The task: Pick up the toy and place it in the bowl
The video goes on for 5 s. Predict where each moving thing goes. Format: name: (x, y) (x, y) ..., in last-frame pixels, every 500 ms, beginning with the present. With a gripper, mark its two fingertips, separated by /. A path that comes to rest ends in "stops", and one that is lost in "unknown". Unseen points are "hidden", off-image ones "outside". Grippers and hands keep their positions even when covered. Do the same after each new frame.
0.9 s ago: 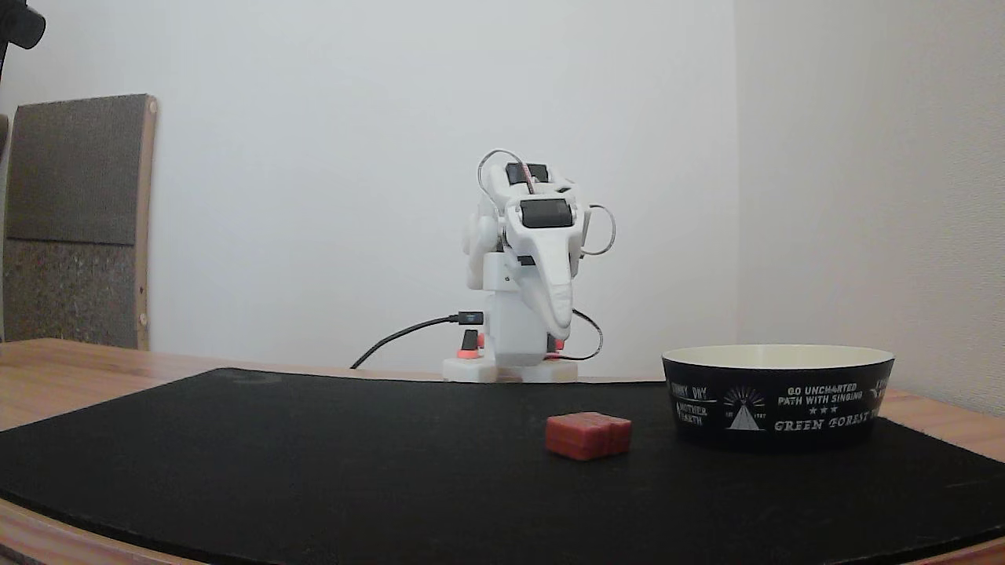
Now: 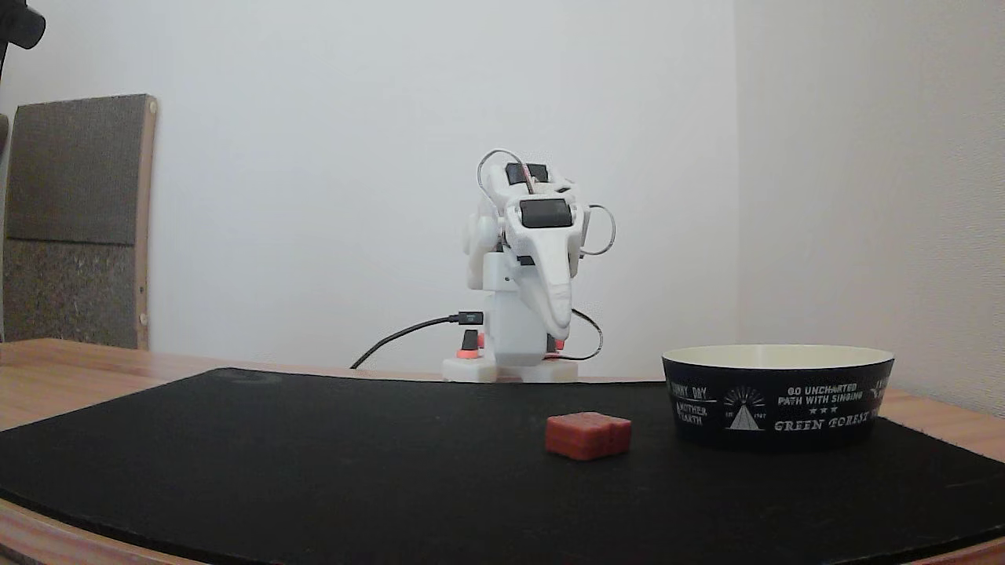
red toy block: (589, 436) (589, 436) (589, 436) (589, 436) (589, 436) (589, 436) (592, 437) (595, 438) (702, 231) (779, 350) hidden
white robot gripper: (562, 336)/(562, 325) (562, 336)/(563, 324) (551, 348)/(559, 267) (449, 314)/(515, 233) (491, 333)/(563, 307) (526, 421)/(621, 432) (556, 442)/(628, 459) (575, 443)/(625, 460) (680, 243)/(733, 240) (746, 298)/(829, 284) (619, 254)/(654, 235)

